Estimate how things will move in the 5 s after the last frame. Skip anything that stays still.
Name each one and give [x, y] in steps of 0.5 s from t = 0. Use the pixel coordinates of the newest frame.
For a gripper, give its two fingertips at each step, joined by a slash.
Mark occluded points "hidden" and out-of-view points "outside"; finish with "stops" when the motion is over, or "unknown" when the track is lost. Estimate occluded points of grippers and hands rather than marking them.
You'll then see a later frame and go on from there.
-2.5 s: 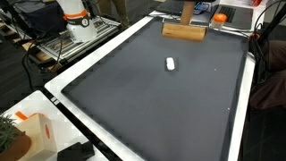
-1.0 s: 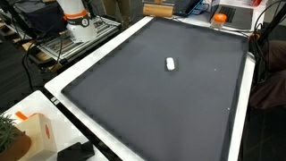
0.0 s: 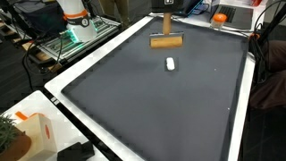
wooden roller with handle: [167, 35] [171, 40] [169, 45] [169, 47] [170, 50] [172, 54] [173, 57] [168, 53] [167, 48] [171, 44] [173, 48]
gripper: [160, 7]/[174, 6] [164, 18]/[177, 16] [164, 22]/[176, 21] [165, 25]/[176, 24] [168, 30]/[178, 29] [170, 32]/[181, 32] [171, 38]/[182, 37] [167, 30]/[177, 30] [165, 32]/[175, 32] [167, 27]/[178, 26] [170, 33]/[180, 32]

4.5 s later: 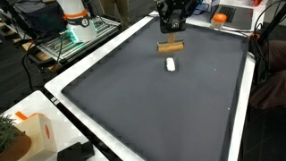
wooden roller with handle: [171, 44] [173, 48] [176, 51] [176, 53] [177, 55] [177, 58] [178, 74] [177, 70] [177, 59] [177, 48] [178, 39]
gripper: [167, 27]/[178, 26] [170, 33]/[181, 32] [172, 36]/[183, 35] [173, 38]/[184, 37] [174, 39]/[185, 39] [175, 41]/[187, 41] [175, 54]/[188, 55] [175, 56]/[188, 56] [172, 19]/[186, 16] [175, 20]/[187, 17] [178, 10]/[191, 7]

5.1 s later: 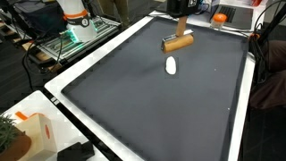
wooden roller with handle: [178, 38] [179, 27] [188, 11] [196, 22] [216, 34] [208, 38] [202, 41] [202, 41] [202, 42] [197, 44] [194, 46]
gripper: [179, 10]/[191, 7] outside outside outside [233, 1]/outside [226, 5]/[230, 1] [216, 11]/[221, 7] [216, 11]/[221, 7] [216, 12]/[221, 8] [211, 19]/[216, 14] [208, 22]/[212, 18]

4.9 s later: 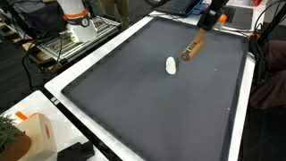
wooden roller with handle: [194, 46] [193, 47] [193, 51] [194, 52] [190, 54] [187, 53] [189, 52] [192, 50] [195, 48] [197, 46] [200, 48]
gripper: [208, 22]/[212, 18] [207, 24]/[211, 20] [208, 30]/[212, 25] [210, 32]/[213, 27] [205, 34]/[208, 30] [201, 35]/[204, 31] [203, 33]/[206, 29] [209, 27]/[212, 22] [212, 21]/[217, 15] [213, 19]/[218, 13] [215, 21]/[220, 15]

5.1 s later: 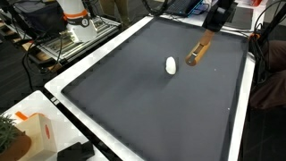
wooden roller with handle: [200, 49] [208, 36] [203, 29] [219, 33] [217, 37] [195, 35] [187, 36] [188, 46] [170, 53] [172, 56] [170, 52]
gripper: [216, 22]/[221, 15] [223, 0]/outside outside outside outside outside outside [195, 14]/[211, 11] [170, 29]/[187, 31] [166, 38]/[181, 41] [156, 44]/[171, 45]

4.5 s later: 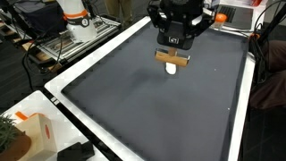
wooden roller with handle: [172, 56] [170, 52] [167, 48] [168, 48] [174, 53] [173, 52] [177, 54] [177, 52] [172, 45] [173, 42] [175, 46]
gripper: [165, 38]/[180, 42] [156, 43]/[170, 43] [147, 23]/[161, 19] [158, 27]/[172, 22] [164, 30]/[176, 24] [162, 28]/[174, 22] [167, 30]/[178, 24] [165, 29]/[175, 23] [157, 21]/[167, 15] [158, 18]/[166, 12] [162, 23]/[170, 17]

